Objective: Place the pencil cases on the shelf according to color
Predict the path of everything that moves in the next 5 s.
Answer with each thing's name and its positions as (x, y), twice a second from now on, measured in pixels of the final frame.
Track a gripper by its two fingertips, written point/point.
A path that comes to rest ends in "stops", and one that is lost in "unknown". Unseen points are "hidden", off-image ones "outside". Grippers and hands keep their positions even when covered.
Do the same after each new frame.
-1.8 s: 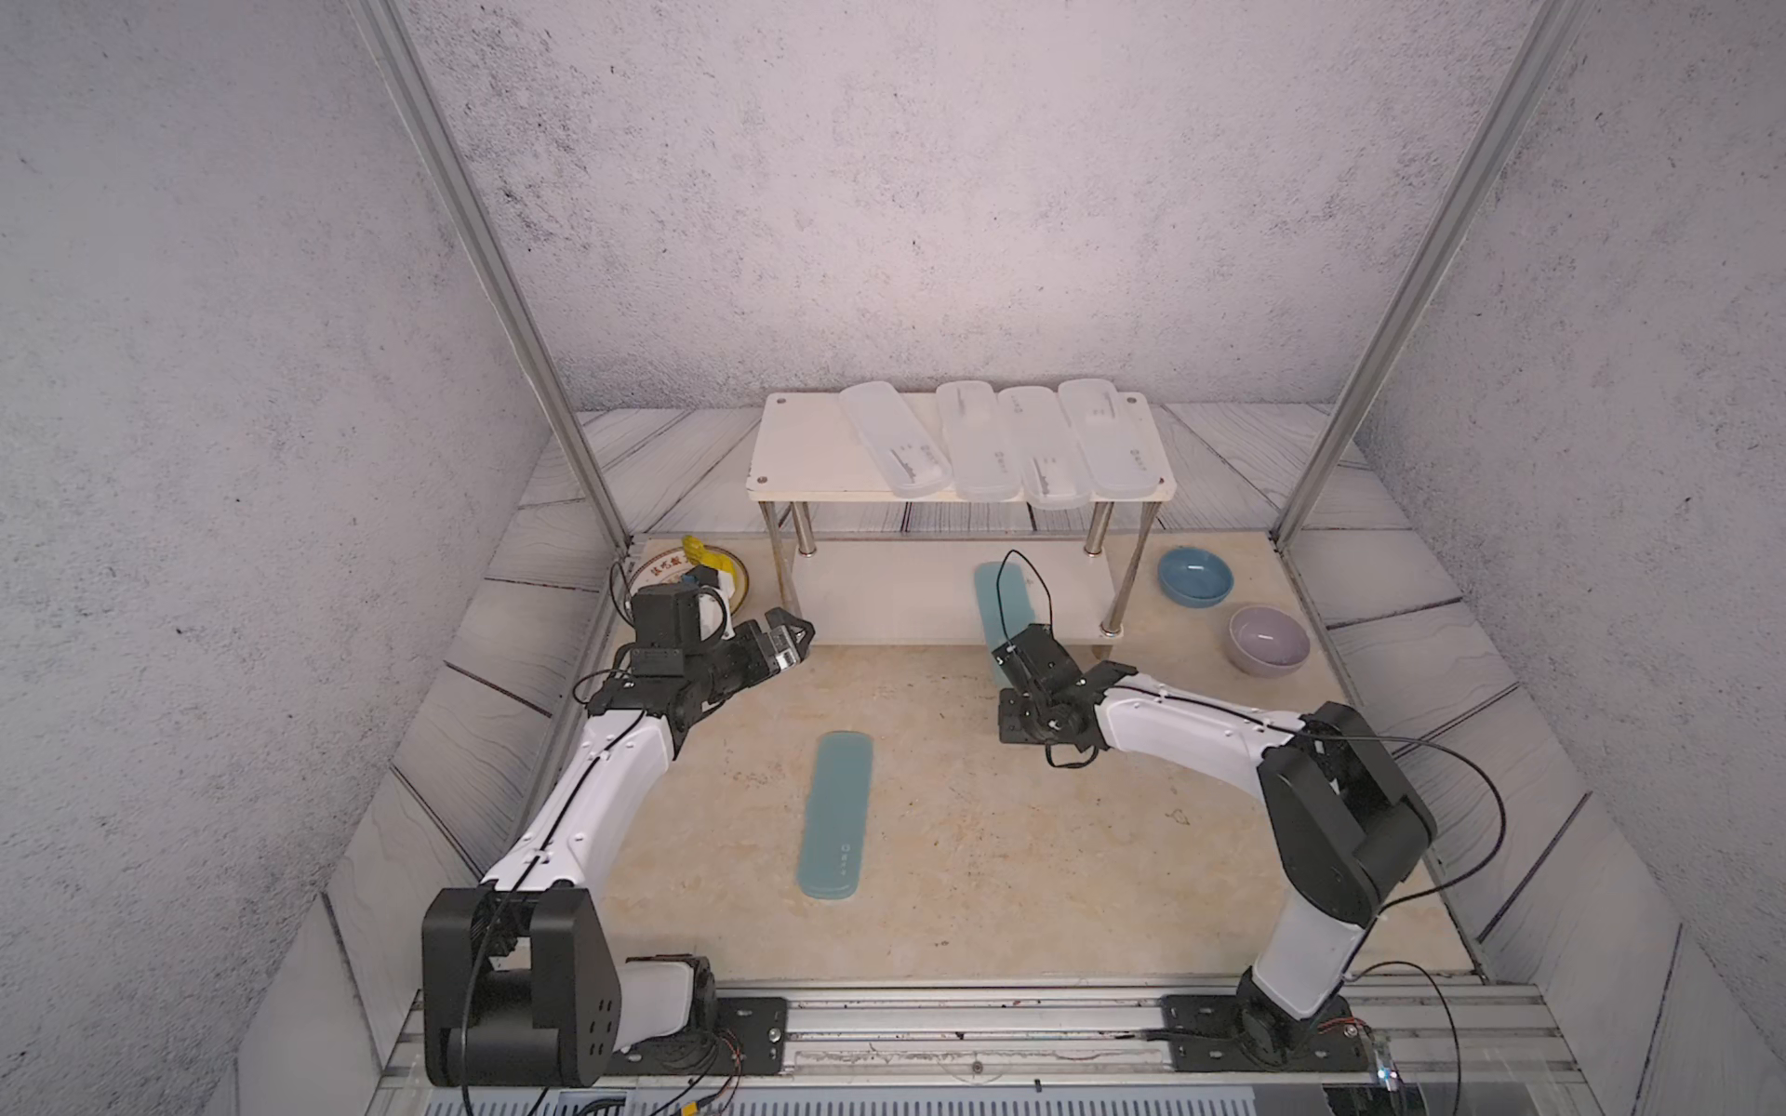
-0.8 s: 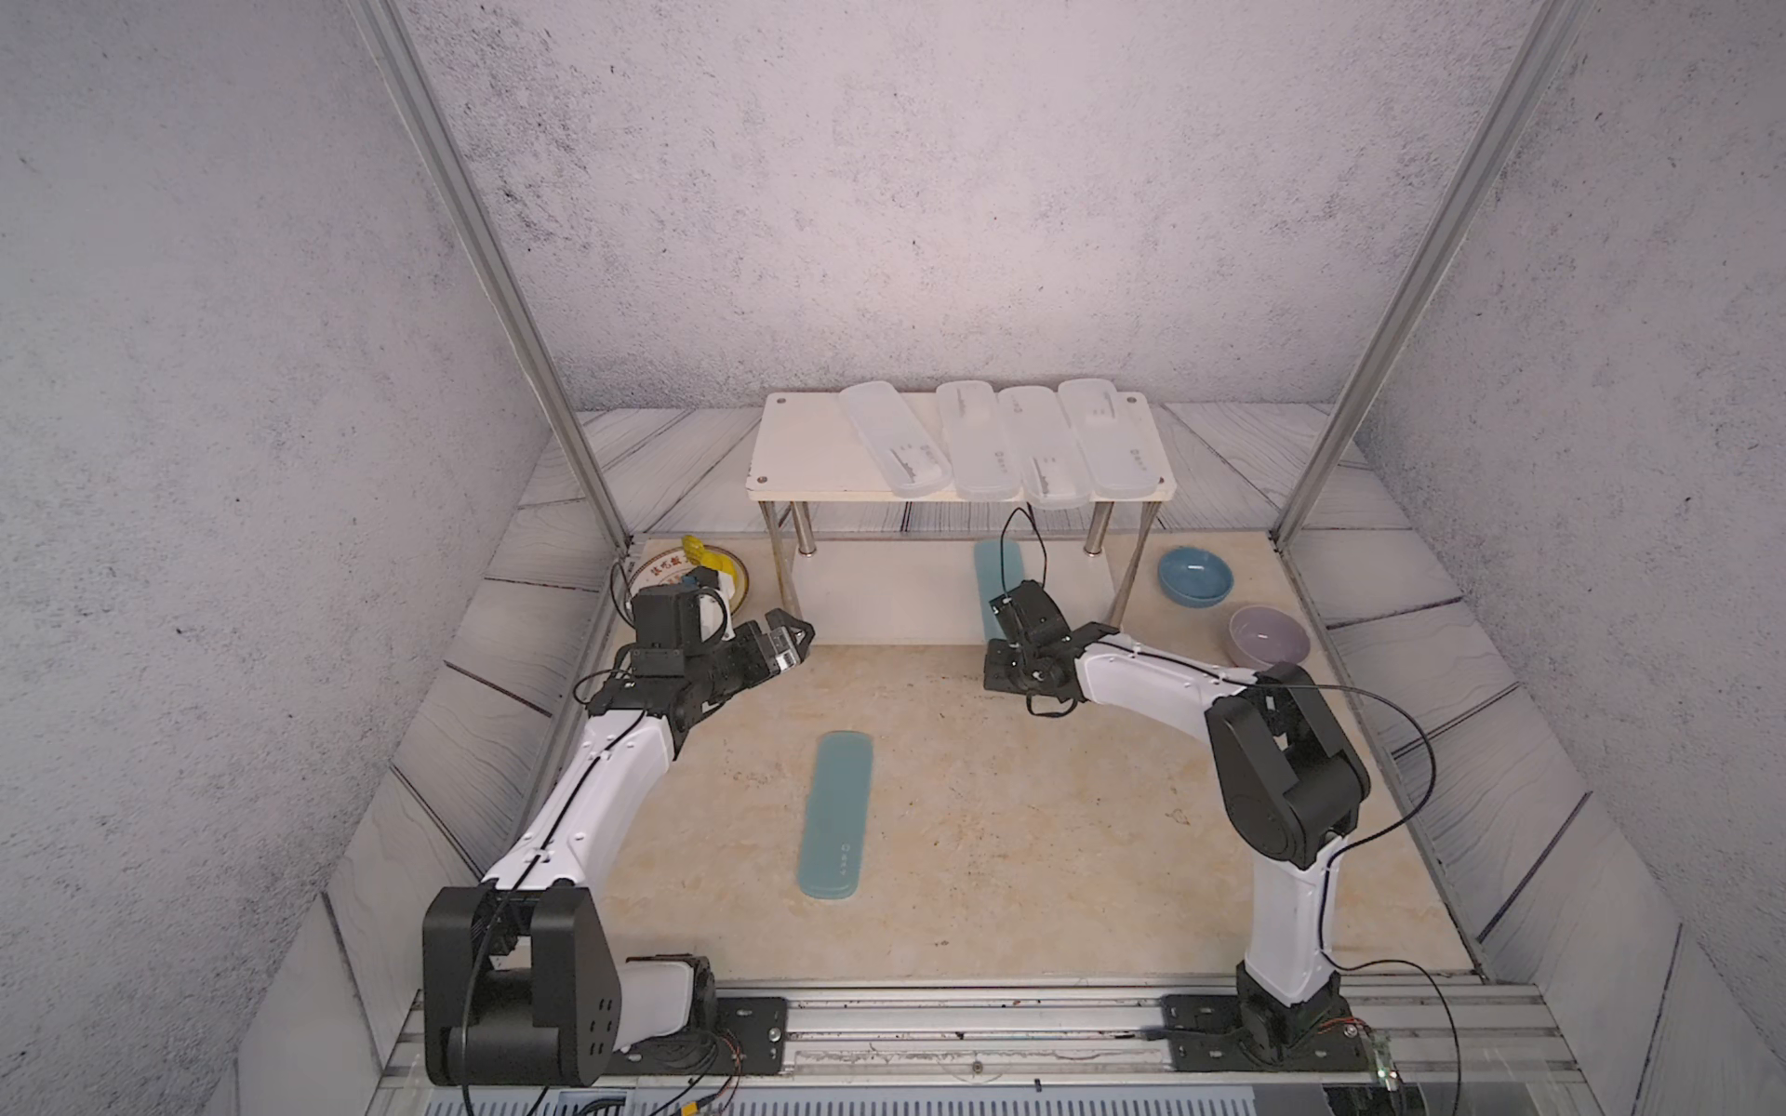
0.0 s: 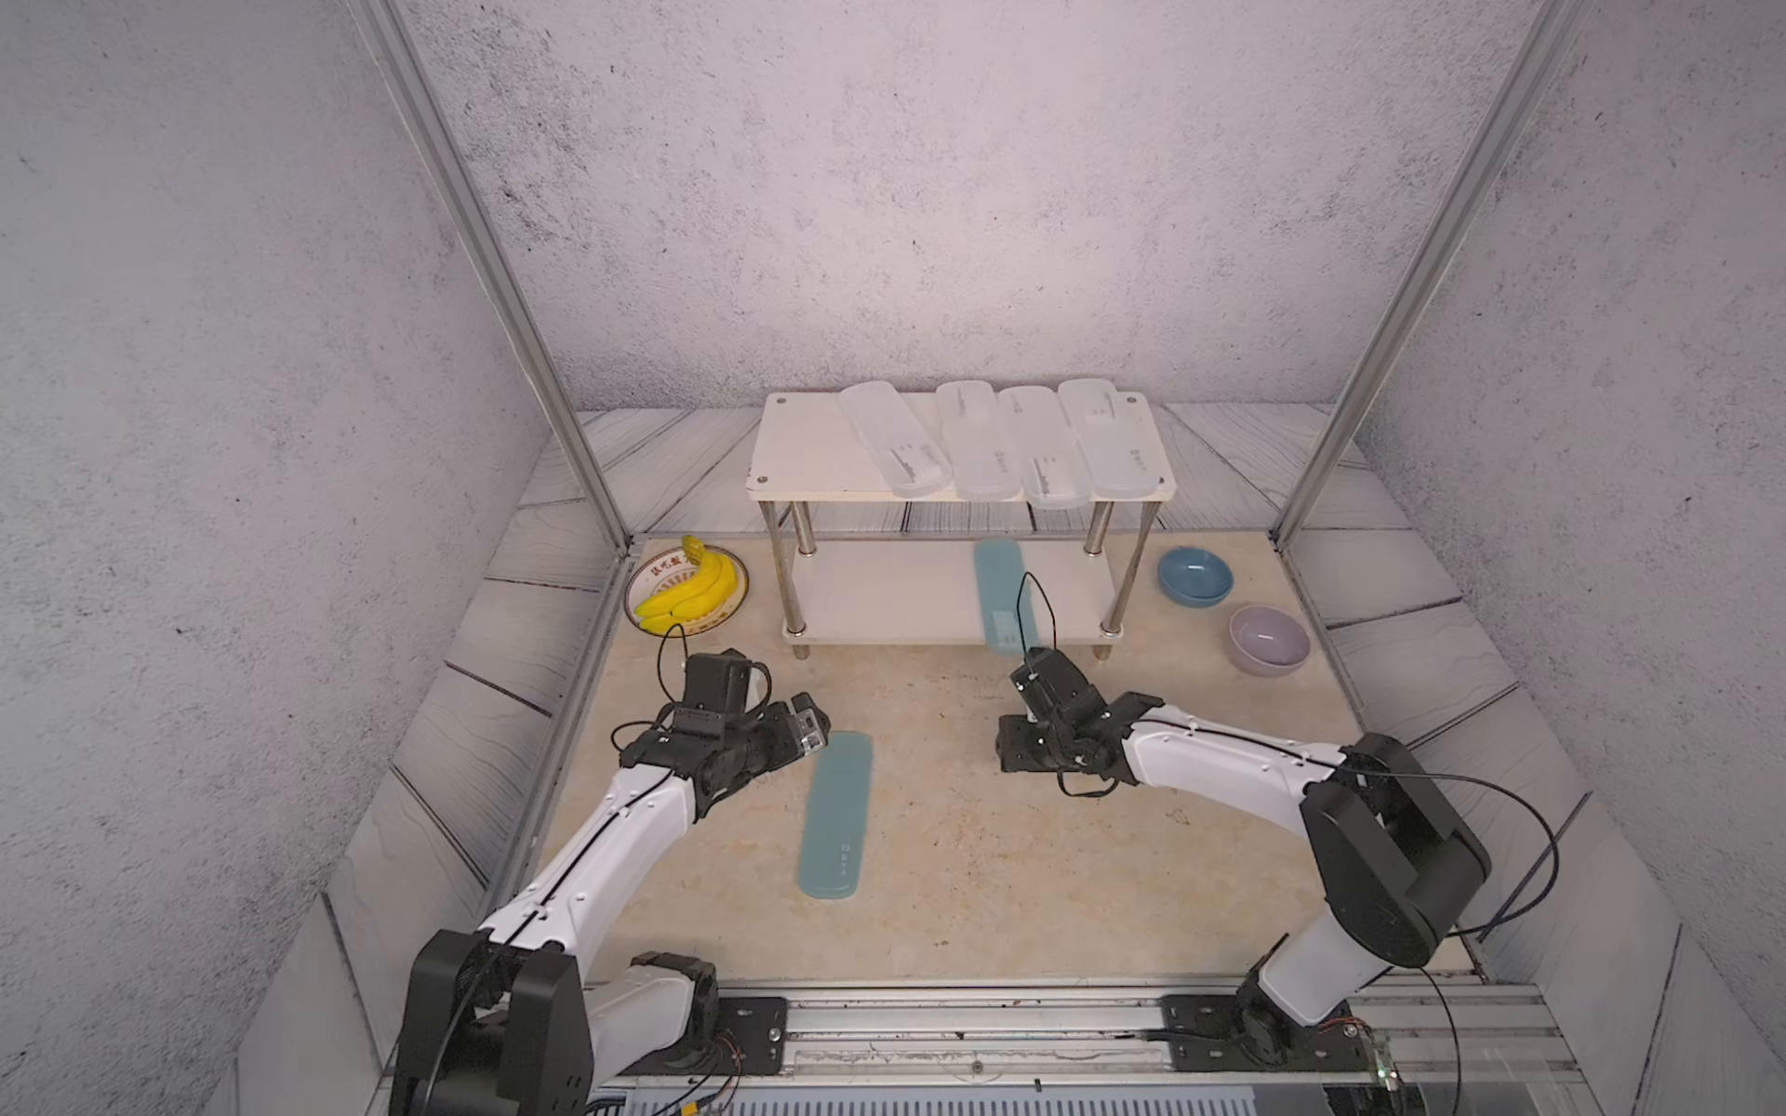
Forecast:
plain teal pencil case: (834, 815) (834, 815) (864, 800) (890, 787) (890, 787) (890, 787) (890, 787) (891, 786) (896, 778) (909, 726) (906, 653)
robot's left gripper: (768, 753)/(827, 723) (768, 834)/(826, 796) (813, 845)/(874, 815) (841, 794)/(907, 777) (727, 733)/(796, 706) (689, 720)/(750, 683) (692, 716)/(752, 678) stops
robot's right gripper: (998, 745)/(1035, 745) (1014, 770)/(1052, 768) (1019, 773)/(1057, 770) (1023, 773)/(1062, 771) (920, 807)/(961, 798) (883, 837)/(943, 821) (872, 846)/(932, 827) (871, 856)/(933, 834) (888, 855)/(941, 836) (899, 796)/(954, 779) (895, 678)/(948, 672)

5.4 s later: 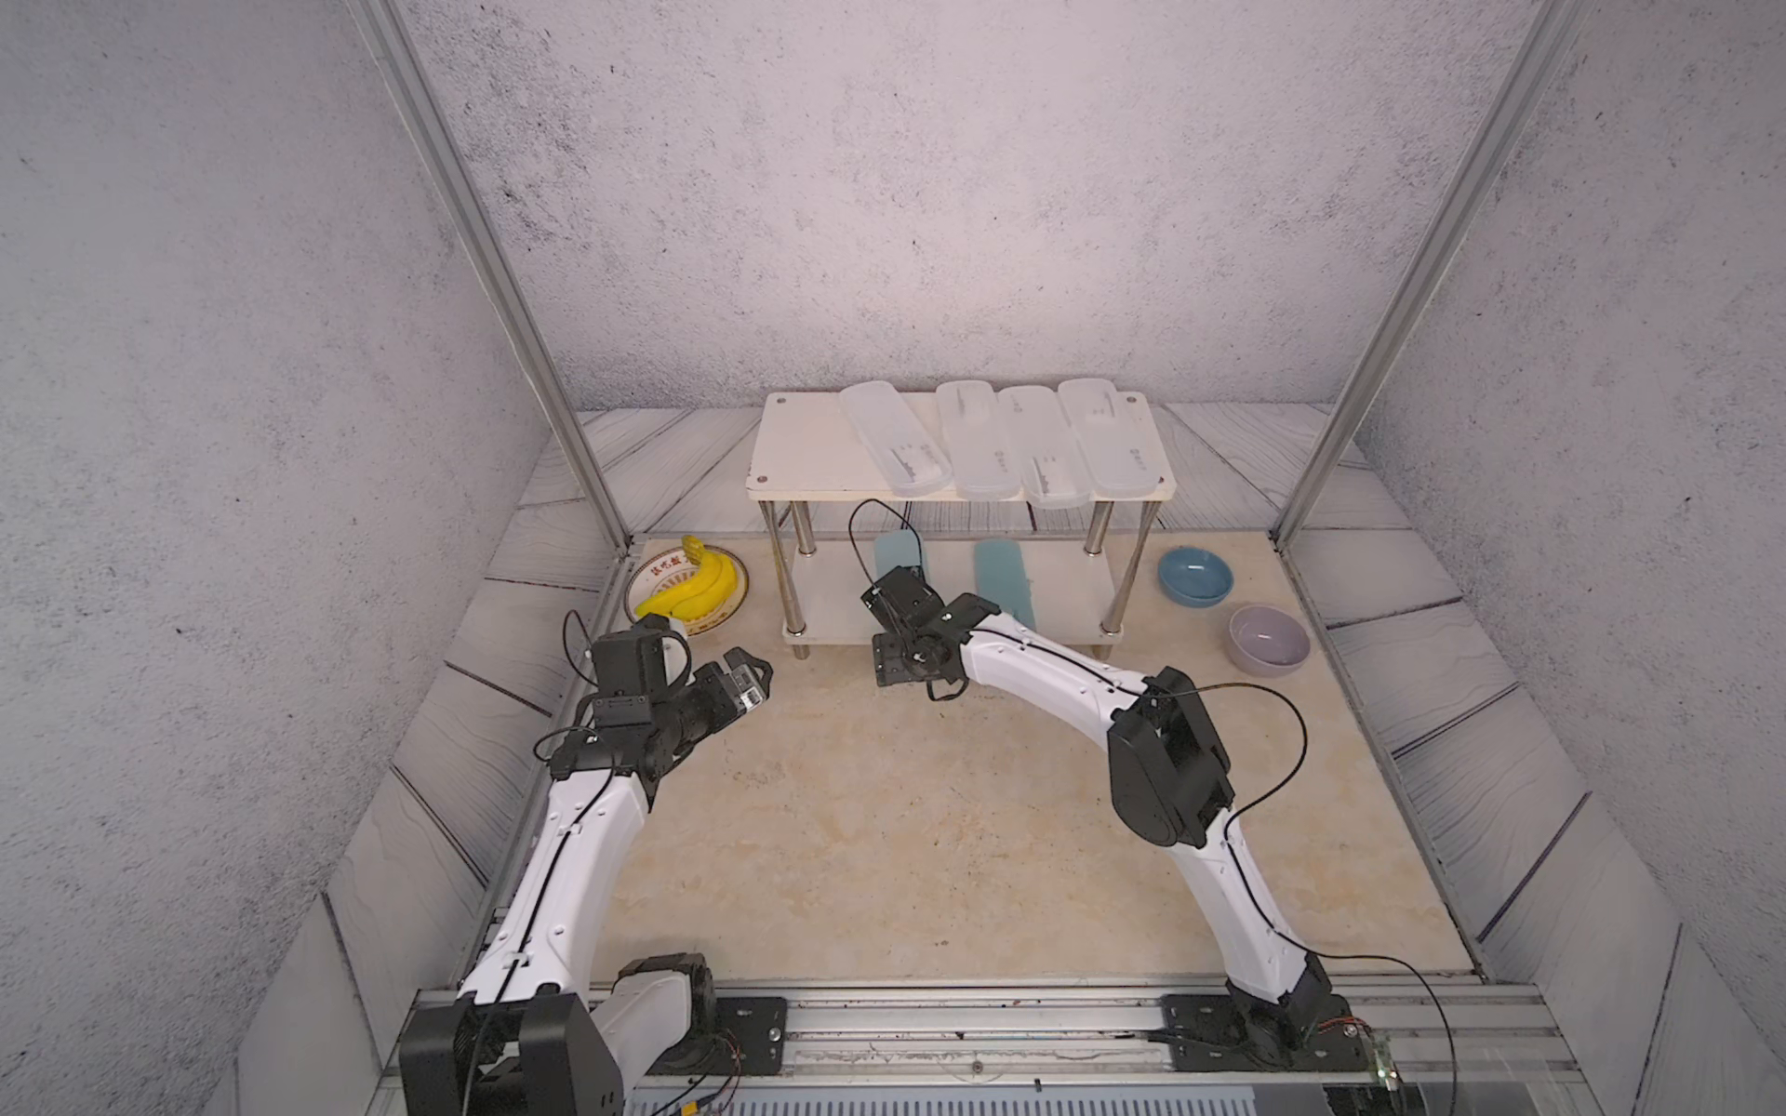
robot's left gripper: (715, 706)/(768, 669) (722, 703)/(773, 666) (723, 704)/(774, 667) (722, 701)/(773, 665) (724, 702)/(775, 665) (724, 700)/(775, 665) (723, 701)/(775, 667) (688, 702)/(749, 669) (670, 706)/(734, 671) (652, 664)/(722, 643) (655, 658)/(725, 646)
robot's right gripper: (886, 661)/(936, 656) (882, 646)/(940, 640) (904, 658)/(960, 649) (951, 698)/(990, 689) (924, 699)/(925, 699) (904, 675)/(905, 675) (899, 656)/(904, 656) (900, 666)/(943, 655) (1000, 699)/(1074, 684) (1174, 643)/(1256, 653) (1192, 651)/(1268, 659)

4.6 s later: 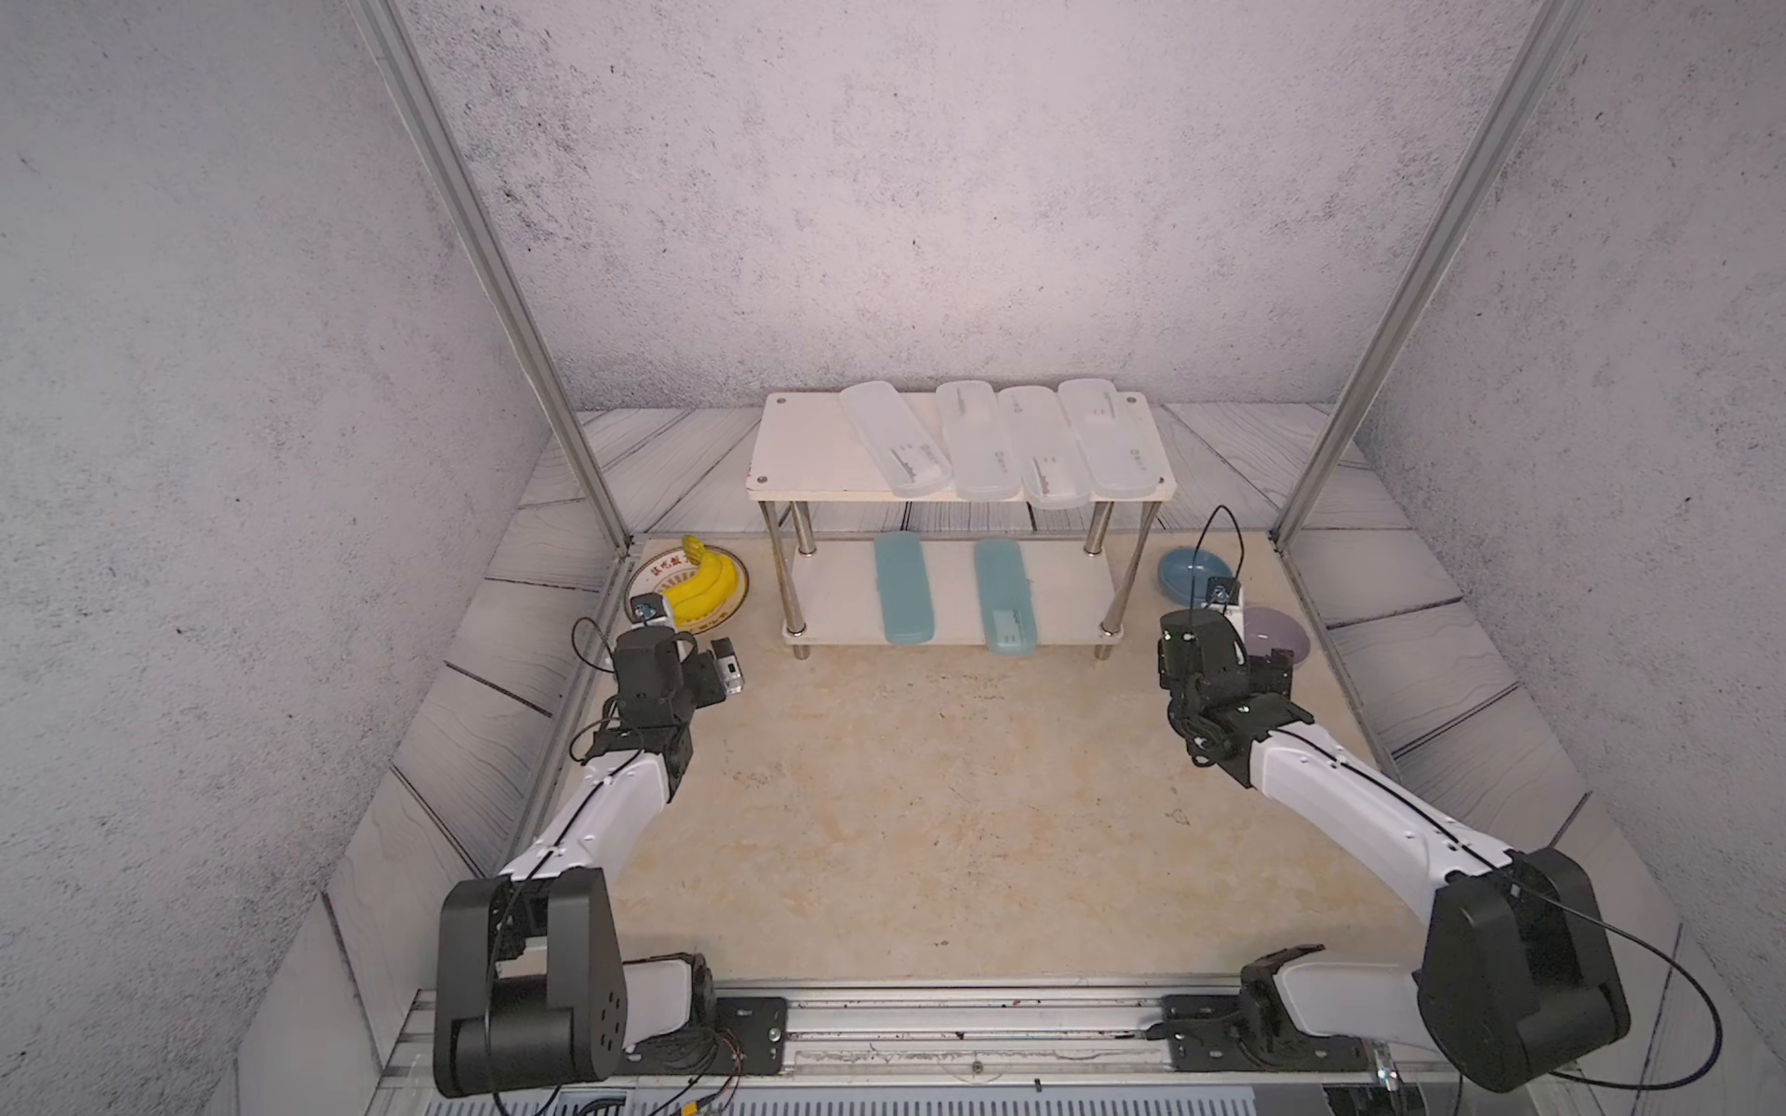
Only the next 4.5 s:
robot's left gripper: (654, 666)/(724, 646) (654, 657)/(724, 645) (650, 675)/(720, 662) (677, 699)/(745, 692) stops
robot's right gripper: (1191, 646)/(1272, 656) (1187, 646)/(1263, 654) (1179, 653)/(1255, 659) (1184, 684)/(1256, 694) stops

